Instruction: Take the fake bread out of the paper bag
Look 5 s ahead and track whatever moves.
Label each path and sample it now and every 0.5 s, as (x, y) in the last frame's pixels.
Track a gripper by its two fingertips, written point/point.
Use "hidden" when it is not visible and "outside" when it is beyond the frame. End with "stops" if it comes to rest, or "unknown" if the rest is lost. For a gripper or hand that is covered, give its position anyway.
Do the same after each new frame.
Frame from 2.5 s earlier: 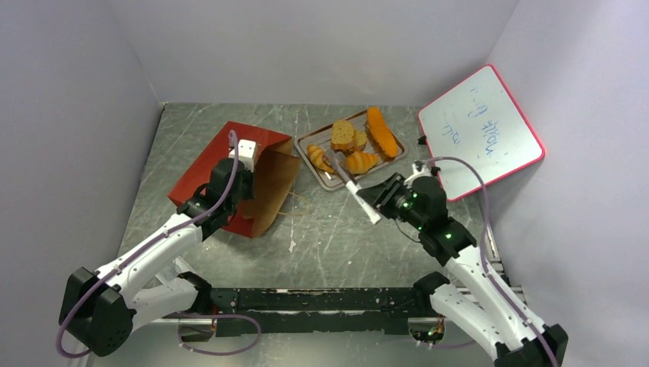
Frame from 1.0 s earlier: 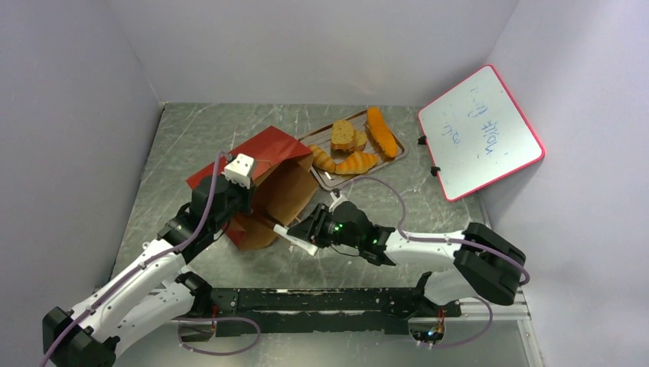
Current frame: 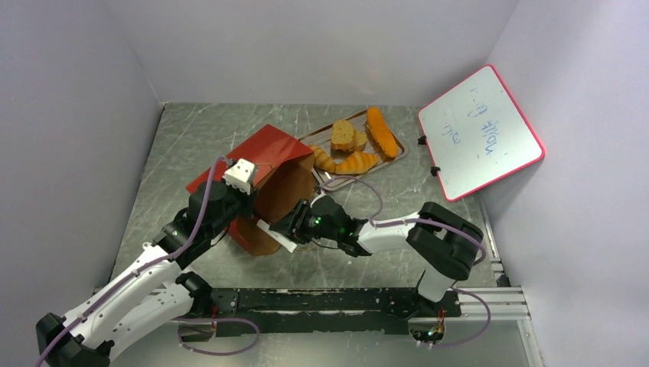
robot's right gripper: (271, 227)/(277, 232) (268, 228)/(274, 234) (264, 232)/(270, 238) (264, 238)/(265, 239) (272, 236)/(273, 237) (272, 236)/(277, 241) (272, 238)/(277, 243) (272, 235)/(276, 242) (268, 231)/(272, 238) (268, 226)/(271, 233) (273, 223)/(276, 230)

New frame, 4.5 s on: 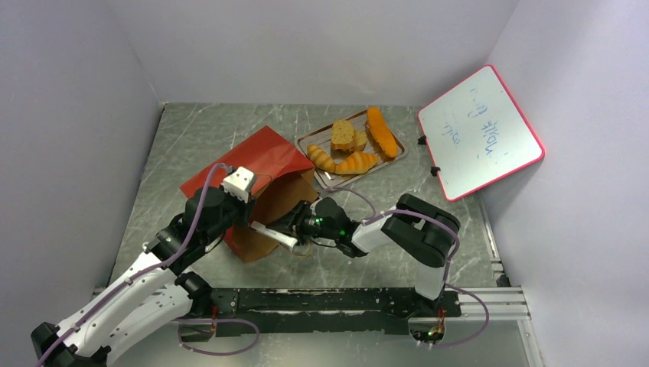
robot's right gripper: (268, 225)/(271, 233) (273, 223)/(276, 230) (271, 221)/(274, 228) (263, 221)/(267, 227) (273, 225)/(276, 230) (285, 216)/(288, 220) (274, 219)/(279, 224) (277, 226)/(282, 231) (271, 226)/(276, 231) stops

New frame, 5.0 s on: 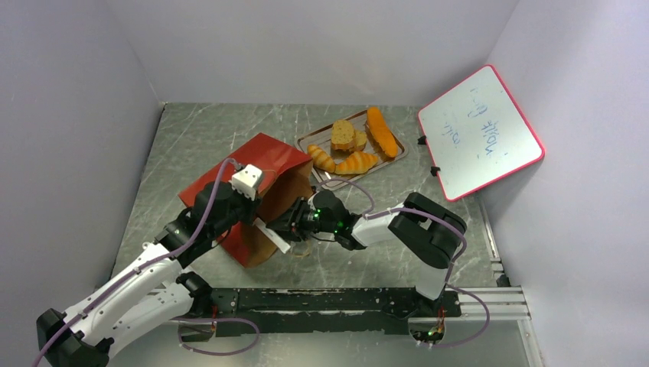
white-handled tongs: (258, 223) (258, 227) (259, 231) (255, 238) (251, 236) (248, 235) (253, 235) (257, 234) (261, 234) (264, 237) (265, 244)
robot's right gripper: (268, 226)/(272, 232) (268, 230)/(272, 236) (268, 234)/(273, 239) (265, 240)/(271, 245) (260, 240)/(266, 245) (258, 234)/(263, 239) (266, 233)/(271, 238) (269, 232)/(275, 237) (273, 232)/(279, 237) (280, 229)/(287, 235) (277, 226)/(286, 231)

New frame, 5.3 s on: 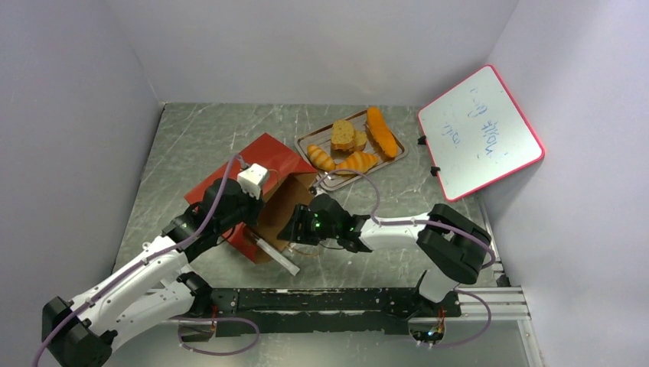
white-handled tongs: (263, 244) (261, 244) (258, 247) (256, 252) (258, 250) (265, 237) (271, 225) (271, 220) (268, 216) (270, 216) (275, 217)
robot's right gripper: (278, 237)/(290, 240) (275, 255)/(288, 255) (266, 259)/(278, 258) (261, 265)/(267, 264) (269, 261)/(276, 260) (280, 249)/(287, 247) (285, 239)/(292, 237) (288, 229)/(294, 226) (277, 231)/(297, 222) (276, 233)/(298, 224) (281, 229)/(291, 225)

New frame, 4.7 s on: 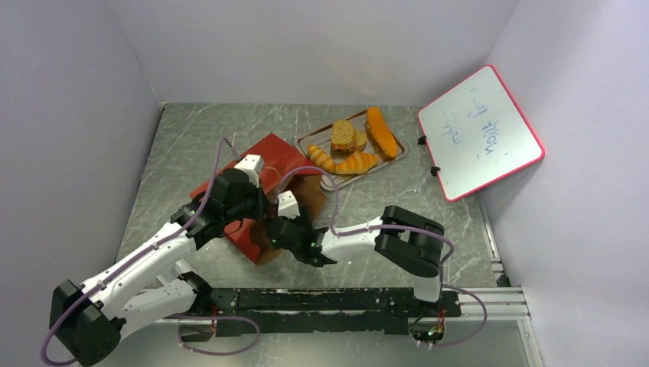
red paper bag: (260, 198) (261, 198) (265, 205) (266, 207) (264, 208) (264, 208) (264, 210) (265, 211) (266, 210) (269, 211) (272, 212)
white-handled tongs: (270, 216) (280, 218) (271, 222) (274, 243) (271, 242) (274, 245) stops
robot's right gripper: (274, 232)/(296, 223) (285, 228)/(290, 226) (276, 232)/(282, 230) (279, 257)/(288, 256) (277, 253)/(285, 254) (281, 254)/(289, 257) (283, 258)/(290, 262) (282, 259)/(287, 264) (283, 252)/(289, 256) stops

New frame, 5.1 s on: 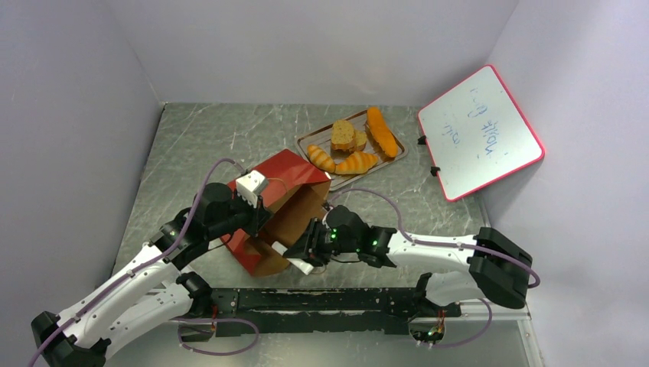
red paper bag: (272, 212) (270, 211) (266, 211) (264, 209) (262, 208) (260, 206) (261, 206) (263, 207) (264, 206) (262, 204) (254, 206)
white-handled tongs: (278, 246) (273, 243) (269, 241) (269, 241) (269, 241) (269, 241) (268, 240) (269, 239) (273, 236) (274, 234) (263, 234)
robot's left gripper: (274, 214)/(274, 214) (274, 214)/(274, 215) (276, 217)/(277, 218) (274, 216)/(274, 216) (264, 203)/(264, 204) (266, 206)/(266, 206) (269, 208)/(269, 208) (266, 209)/(266, 209) (267, 211)/(268, 211) stops
robot's right gripper: (285, 255)/(291, 260) (280, 253)/(286, 257) (276, 252)/(282, 256) (274, 254)/(275, 255) (281, 249)/(283, 250) (277, 250)/(285, 255) (272, 251)/(281, 255) (278, 247)/(285, 253) (284, 238)/(291, 245) (286, 236)/(292, 243) (274, 235)/(280, 241)

